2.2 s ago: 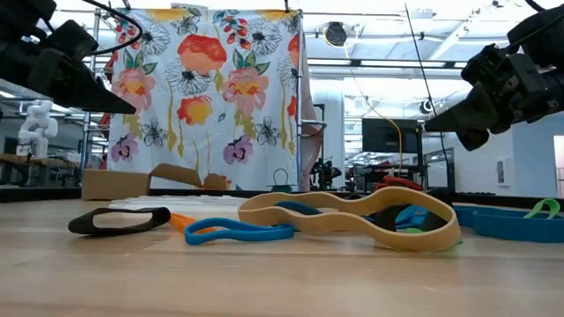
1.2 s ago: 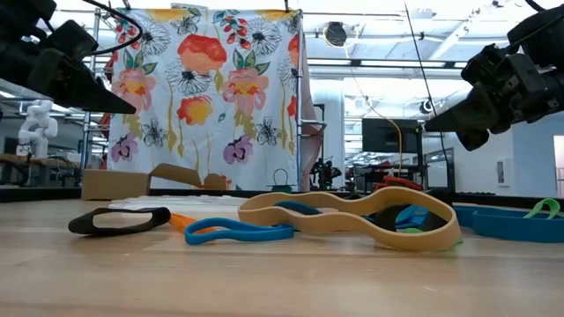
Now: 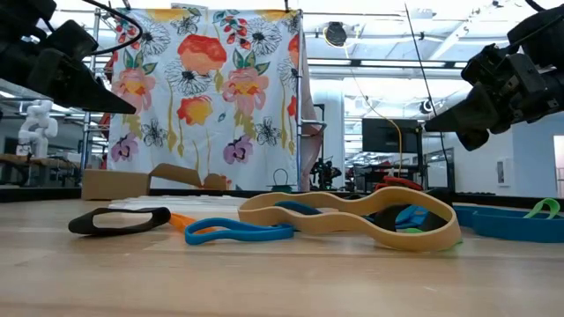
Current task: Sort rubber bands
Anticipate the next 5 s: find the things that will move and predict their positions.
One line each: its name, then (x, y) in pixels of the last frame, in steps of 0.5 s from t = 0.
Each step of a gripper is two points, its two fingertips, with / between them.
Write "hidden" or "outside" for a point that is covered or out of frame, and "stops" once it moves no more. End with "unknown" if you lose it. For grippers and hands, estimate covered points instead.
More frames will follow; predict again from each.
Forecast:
robot's left gripper: (136, 113)/(133, 111) (136, 113)/(133, 111) (136, 113)/(133, 111) (136, 113)/(133, 111) (136, 113)/(133, 111) (136, 113)/(133, 111) (136, 113)/(133, 111) (142, 98)/(141, 88) (150, 67)/(148, 55) (150, 61)/(148, 47) (158, 79)/(159, 68)

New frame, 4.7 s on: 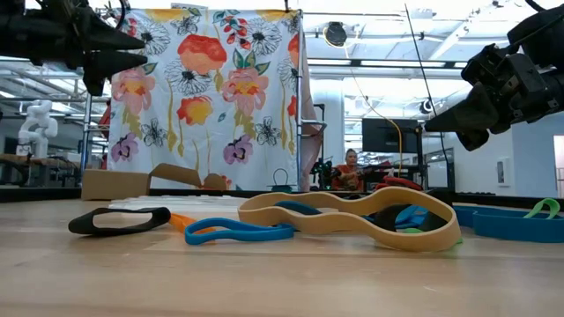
clear plastic zip bag: (185, 202) (185, 202) (185, 202) (186, 202) (188, 202) (191, 199) (197, 193) (198, 190) (196, 191) (198, 190) (203, 188)
robot's left gripper: (150, 62)/(148, 49) (165, 87)/(168, 77) (183, 139)/(185, 134) (183, 188)/(185, 185) (181, 209)/(182, 208) (185, 207)/(185, 207) (192, 176)/(192, 176) (190, 175)/(190, 175) (188, 175)/(188, 175) (186, 175)/(186, 175) (192, 172)/(192, 172)
robot's right gripper: (426, 125)/(424, 128) (426, 125)/(424, 128) (426, 125)/(424, 128) (426, 125)/(424, 128) (426, 125)/(424, 128) (425, 125)/(424, 128) (426, 125)/(424, 128) (426, 125)/(424, 128) (426, 125)/(424, 128) (423, 118)/(422, 120) (400, 96)/(399, 98)

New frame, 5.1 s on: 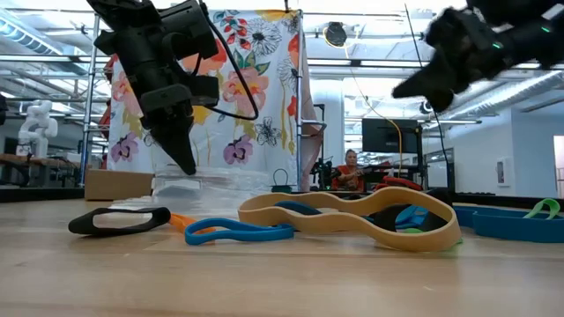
clear plastic zip bag: (204, 188) (205, 177) (201, 165) (203, 163) (204, 163) (206, 163) (204, 161) (203, 162) (200, 161) (196, 155) (189, 149)
robot's left gripper: (192, 172)/(192, 172) (190, 150)/(190, 150) (182, 126)/(182, 126) (182, 123)/(182, 123) (184, 122)/(184, 122) (185, 121)/(184, 121) (195, 116)/(195, 116) (203, 113)/(204, 114) (227, 97)/(230, 97) (228, 101)/(230, 99) (223, 105)/(224, 103)
robot's right gripper: (386, 91)/(385, 93) (307, 108)/(308, 110) (252, 110)/(254, 115) (250, 115)/(251, 119) (251, 118)/(252, 119) (252, 120)/(252, 120) (252, 119)/(252, 119) (251, 118)/(251, 118) (248, 115)/(248, 115) (243, 107)/(244, 107) (242, 99)/(242, 99)

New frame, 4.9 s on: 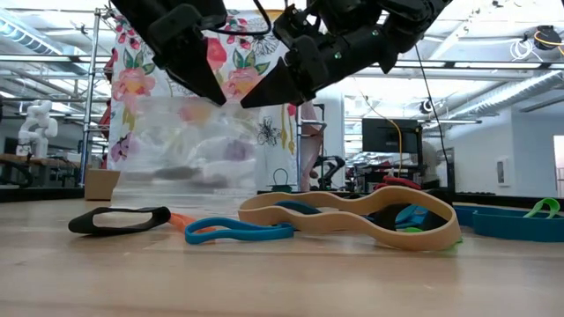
clear plastic zip bag: (189, 150) (189, 146) (189, 144) (195, 144) (215, 145) (234, 145) stops
robot's left gripper: (223, 105)/(224, 104) (225, 103)/(226, 101) (225, 102)/(225, 102) (225, 102)/(225, 101) (223, 103)/(224, 103) (221, 102)/(221, 101) (214, 100)/(213, 99) (207, 90)/(207, 88) (209, 90)/(210, 85) (236, 80)/(242, 73) (241, 96)/(246, 89)
robot's right gripper: (242, 102)/(242, 102) (242, 98)/(242, 98) (242, 98)/(242, 98) (242, 100)/(242, 100) (264, 95)/(264, 95) (284, 101)/(284, 101) (288, 106)/(288, 106) (290, 105)/(290, 105) (289, 104)/(289, 104) (286, 100)/(286, 100) (286, 99)/(286, 99)

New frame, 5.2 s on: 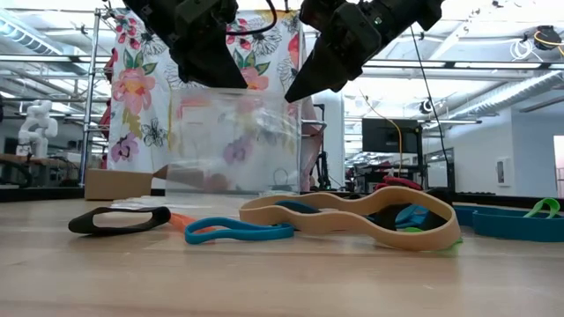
clear plastic zip bag: (234, 143) (229, 138) (232, 140) (232, 141) (232, 141) (235, 142) (235, 142) (238, 139) (249, 138) (259, 140) (248, 144)
robot's left gripper: (241, 96)/(245, 90) (234, 110)/(238, 105) (240, 102)/(245, 95) (245, 96)/(250, 89) (240, 102)/(243, 94) (237, 103)/(240, 95) (240, 90)/(244, 80) (234, 97)/(237, 89) (225, 108)/(229, 102) (234, 113)/(235, 109) (233, 117)/(233, 117)
robot's right gripper: (286, 98)/(286, 98) (282, 93)/(282, 93) (284, 95)/(284, 95) (284, 96)/(284, 96) (284, 95)/(284, 95) (282, 93)/(282, 93) (285, 96)/(285, 96) (281, 91)/(281, 91) (272, 76)/(272, 76) (275, 80)/(275, 80) (277, 83)/(277, 83)

